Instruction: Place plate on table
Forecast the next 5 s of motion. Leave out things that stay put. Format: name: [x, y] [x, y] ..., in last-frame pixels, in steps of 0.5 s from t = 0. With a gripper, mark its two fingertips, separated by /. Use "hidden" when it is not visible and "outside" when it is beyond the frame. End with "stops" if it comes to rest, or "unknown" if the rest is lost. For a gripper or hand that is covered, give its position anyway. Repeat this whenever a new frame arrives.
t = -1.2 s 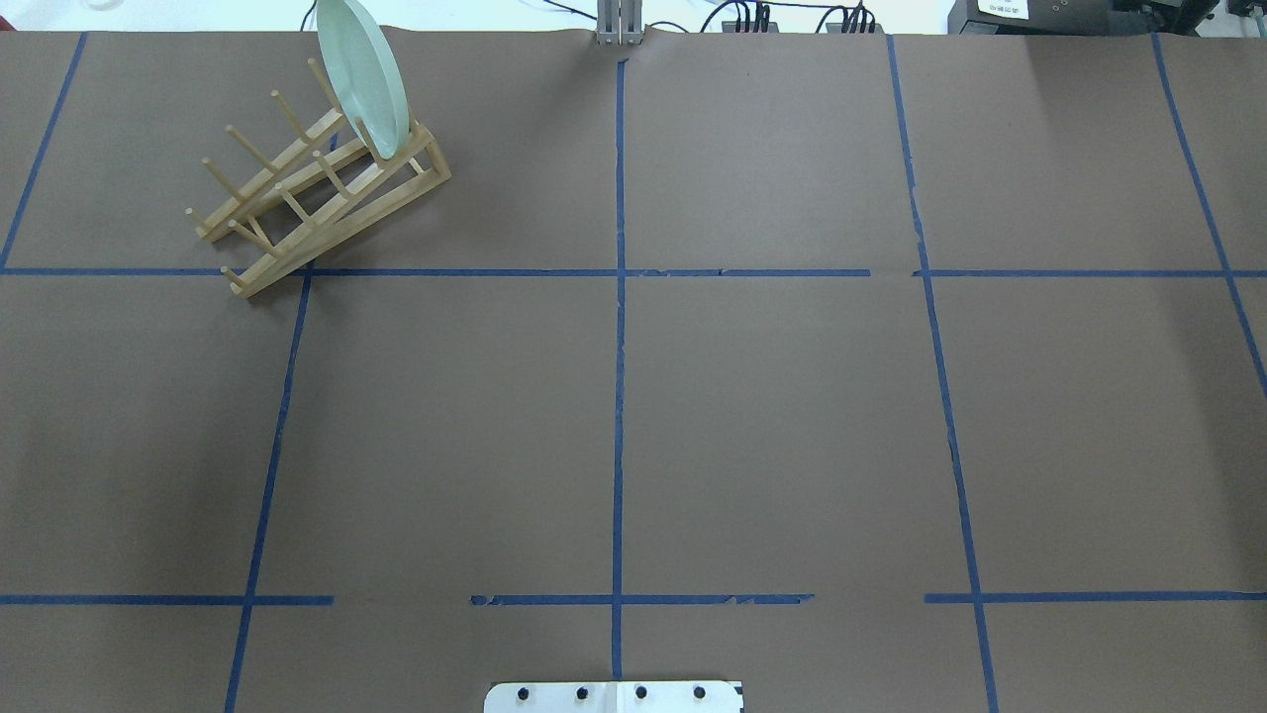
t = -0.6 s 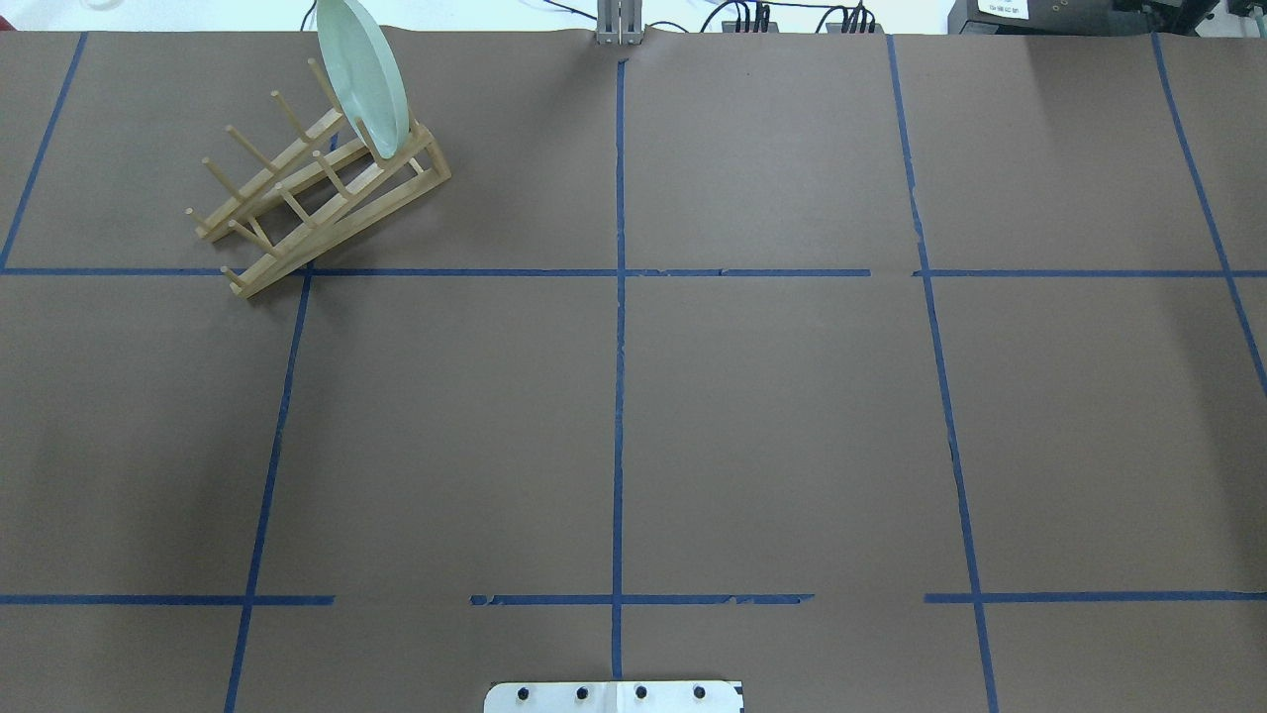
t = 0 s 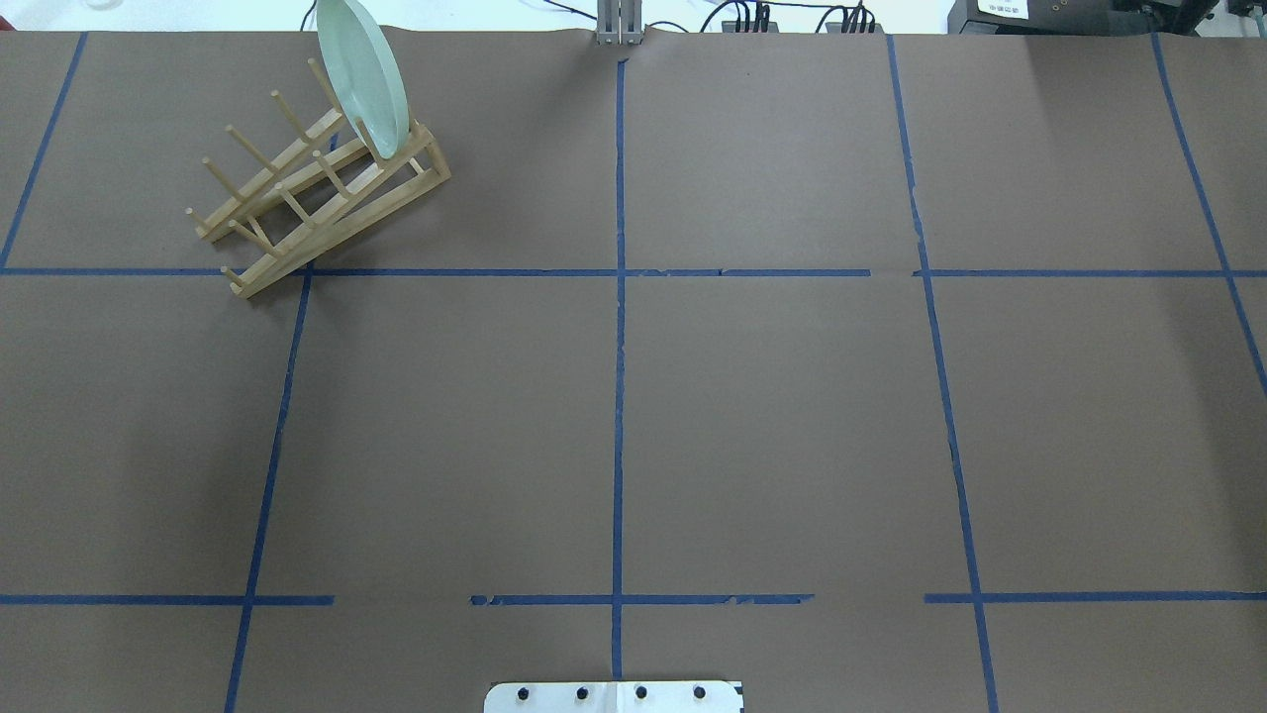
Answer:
pale green plate: [362, 73] [362, 73] [362, 73] [362, 73] [362, 73] [365, 78] [355, 48] [361, 21] [414, 122] [451, 279] [455, 368]
robot's left gripper: outside [9, 119]/[68, 89] [200, 61]/outside [300, 49]/outside [347, 60]/outside [363, 48]/[380, 14] outside outside [448, 40]/[450, 37] [514, 238]/[516, 236] [517, 337]/[518, 335]

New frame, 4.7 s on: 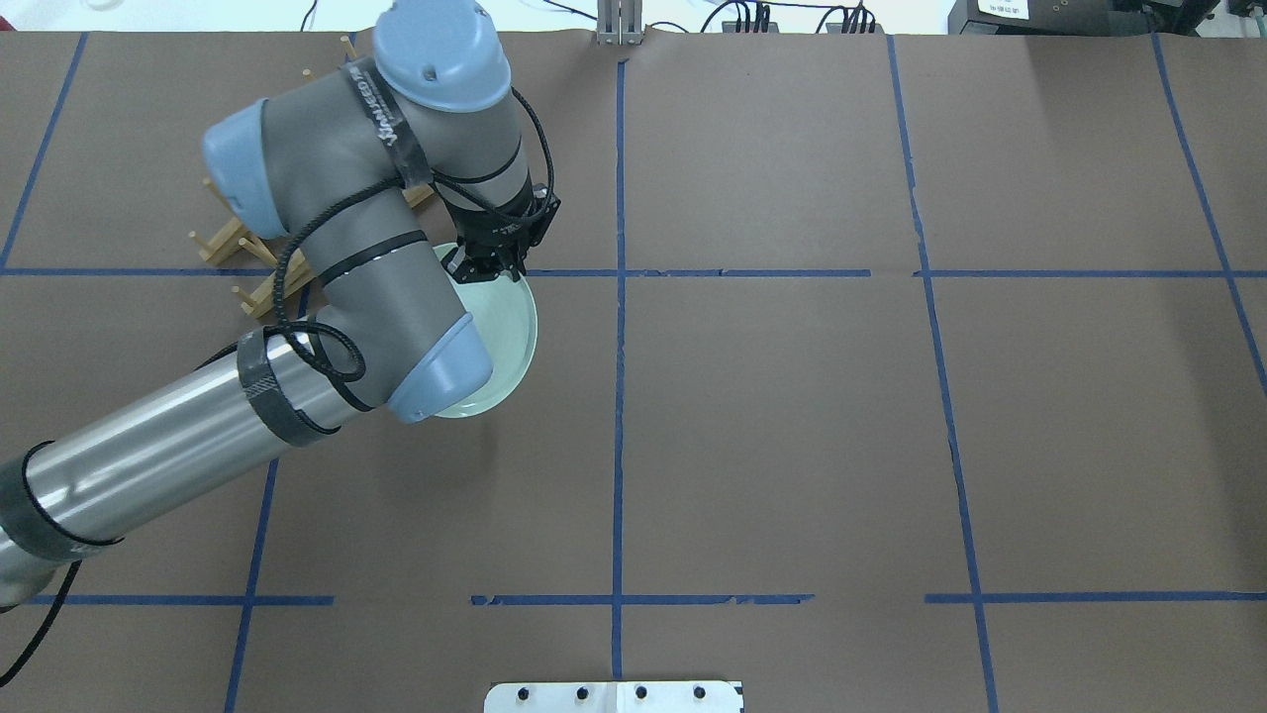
pale green plate: [459, 331] [453, 388] [447, 446] [445, 458] stops
robot's left gripper: [515, 272]/[516, 271] [514, 372]/[516, 371] [498, 418]/[525, 401] [402, 192]/[479, 155] [87, 16]/[186, 15] outside outside outside outside outside outside

